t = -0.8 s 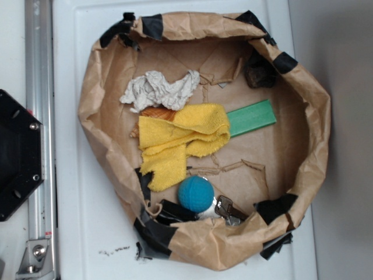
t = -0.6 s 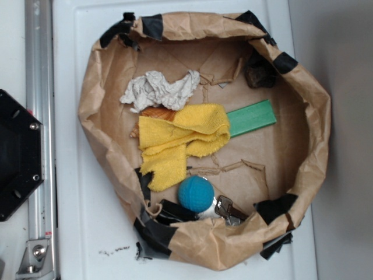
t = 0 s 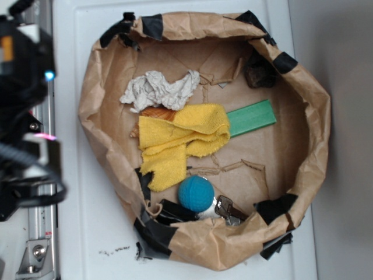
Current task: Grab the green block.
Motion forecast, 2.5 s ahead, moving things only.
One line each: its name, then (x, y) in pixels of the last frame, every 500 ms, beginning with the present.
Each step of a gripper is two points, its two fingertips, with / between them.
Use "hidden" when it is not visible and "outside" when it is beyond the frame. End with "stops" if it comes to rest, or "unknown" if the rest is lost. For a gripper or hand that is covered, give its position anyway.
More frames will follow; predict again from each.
green block: (250, 118) (250, 118) (250, 119) (250, 119) (244, 119) (230, 119)
yellow cloth: (179, 141) (179, 141) (179, 140) (179, 140) (176, 140) (168, 140)
black robot gripper: (38, 89)/(42, 144) (151, 81)/(151, 124) (189, 91)/(191, 127) (226, 101)/(231, 130) (243, 106)/(250, 131) (229, 105)/(236, 131)

